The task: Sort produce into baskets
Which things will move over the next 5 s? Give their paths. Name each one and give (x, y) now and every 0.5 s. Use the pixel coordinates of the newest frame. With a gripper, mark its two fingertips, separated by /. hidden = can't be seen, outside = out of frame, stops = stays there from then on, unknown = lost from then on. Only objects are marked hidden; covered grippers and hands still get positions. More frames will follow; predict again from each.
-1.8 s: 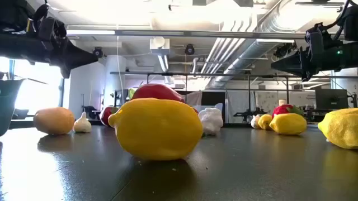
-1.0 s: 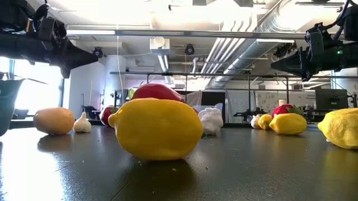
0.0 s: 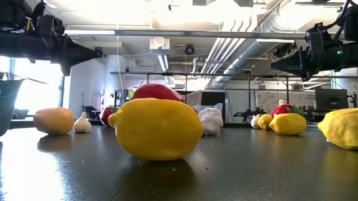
yellow lemon: (289, 124) (289, 124) (289, 124) (289, 124) (289, 124) (289, 124) (289, 124) (289, 124) (292, 123) (299, 123) (299, 122)
red tomato with green leaves: (286, 118) (286, 118) (286, 118) (286, 118) (286, 118) (286, 118) (286, 118) (286, 118) (285, 118) (277, 119) (278, 119)
right gripper: (271, 65)/(272, 67) (271, 65)/(272, 67) (271, 65)/(272, 67) (271, 59)/(273, 61) (269, 43)/(270, 45) (265, 41)/(266, 44) (266, 60)/(266, 60) (268, 78)/(267, 77) (283, 111)/(278, 108) (296, 121)/(288, 118) (298, 120)/(291, 118)

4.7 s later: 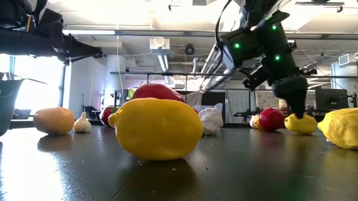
yellow lemon: (302, 124) (298, 121) (294, 117) (279, 112) (220, 97) (198, 99) hidden hidden hidden hidden hidden
red tomato with green leaves: (272, 119) (282, 119) (291, 119) (299, 119) (300, 119) (299, 119) (296, 119) stops
left gripper: (100, 50)/(103, 55) (100, 50)/(103, 55) (100, 50)/(103, 55) (100, 50)/(103, 55) (100, 49)/(103, 54) (100, 49)/(103, 54) (100, 49)/(103, 54) (101, 52)/(104, 56) (102, 60)/(104, 63) (106, 62)/(107, 64) (112, 61)/(111, 63)
right gripper: (300, 118)/(293, 117) (297, 121)/(290, 118) (293, 123)/(287, 119) (277, 121)/(273, 117) (216, 103)/(216, 102) (197, 108)/(198, 106) (203, 118)/(202, 117) (203, 117)/(201, 115) (186, 98)/(187, 98) (185, 89)/(186, 90) (188, 83)/(190, 84)

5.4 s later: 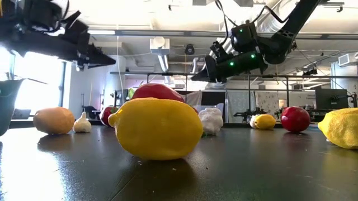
white garlic bulb: hidden hidden hidden hidden hidden hidden (164, 63) (168, 54) (172, 44) (173, 47) (192, 50)
left gripper: (116, 61)/(114, 63) (124, 81)/(122, 82) (129, 96)/(126, 96) (130, 108)/(127, 107) (130, 113)/(128, 112) (139, 104)/(137, 105) (156, 71)/(152, 80) (166, 46)/(163, 60) (171, 38)/(169, 52) (172, 42)/(171, 55) (174, 51)/(176, 61)
right gripper: (191, 79)/(192, 80) (190, 77)/(192, 78) (188, 76)/(190, 77) (187, 76)/(188, 77) (186, 77)/(188, 78) (187, 79)/(189, 80) (182, 76)/(184, 78) (176, 64)/(177, 66) (173, 54)/(175, 55) (175, 56)/(176, 57) (195, 58)/(197, 58)

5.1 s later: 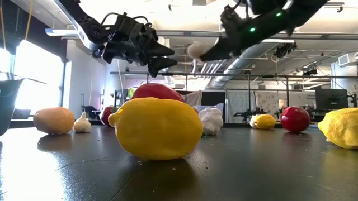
white garlic bulb: (196, 51) (255, 32) hidden hidden hidden hidden hidden hidden hidden hidden hidden
left gripper: (175, 52)/(177, 63) (175, 53)/(177, 63) (173, 57)/(176, 66) (173, 57)/(176, 66) (173, 57)/(176, 66) (173, 57)/(176, 66) (172, 59)/(175, 68) (171, 61)/(175, 69) (169, 64)/(174, 72) (169, 66)/(174, 75) (169, 68)/(170, 73)
right gripper: (200, 58)/(201, 58) (259, 37)/(261, 37) outside outside outside outside outside outside (256, 111)/(254, 109) (236, 98)/(234, 96) (224, 91)/(223, 89)

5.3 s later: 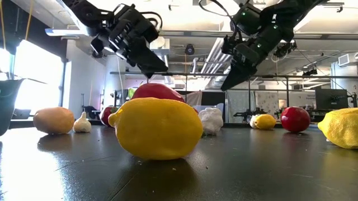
red tomato with green leaves: (185, 118) (185, 118) (185, 118) (185, 118) (185, 118) hidden hidden (151, 52) (92, 20) (26, 12) hidden
left gripper: (168, 69)/(166, 70) (168, 64)/(166, 66) (172, 71)/(168, 74) (183, 89)/(176, 90) (190, 105)/(180, 104) (186, 112)/(177, 110) (180, 105)/(172, 104) (162, 43)/(157, 48) (102, 5)/(101, 17) (27, 0)/(35, 11) outside
right gripper: (222, 90)/(221, 89) (219, 89)/(218, 87) (216, 93)/(215, 92) (216, 93)/(215, 91) (216, 92)/(215, 91) (216, 92)/(215, 91) (216, 93)/(215, 91) (215, 91)/(214, 90) (211, 85)/(210, 83) (211, 82)/(209, 79) (211, 81)/(209, 79)

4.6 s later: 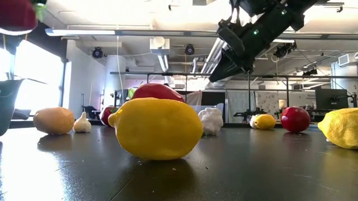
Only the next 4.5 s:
left gripper: (11, 0)/(21, 11) outside outside outside (13, 61)/(3, 56) (82, 59)/(76, 58) (139, 63)/(136, 66) (151, 80)/(149, 82) (161, 89)/(159, 90) (168, 85)/(166, 87)
right gripper: (211, 81)/(209, 79) (211, 81)/(209, 79) (211, 81)/(209, 78) (211, 80)/(209, 78) (211, 80)/(209, 78) (211, 84)/(209, 82) (208, 84)/(207, 83) (201, 77)/(200, 76) (196, 72)/(196, 71) (195, 71)/(194, 70)

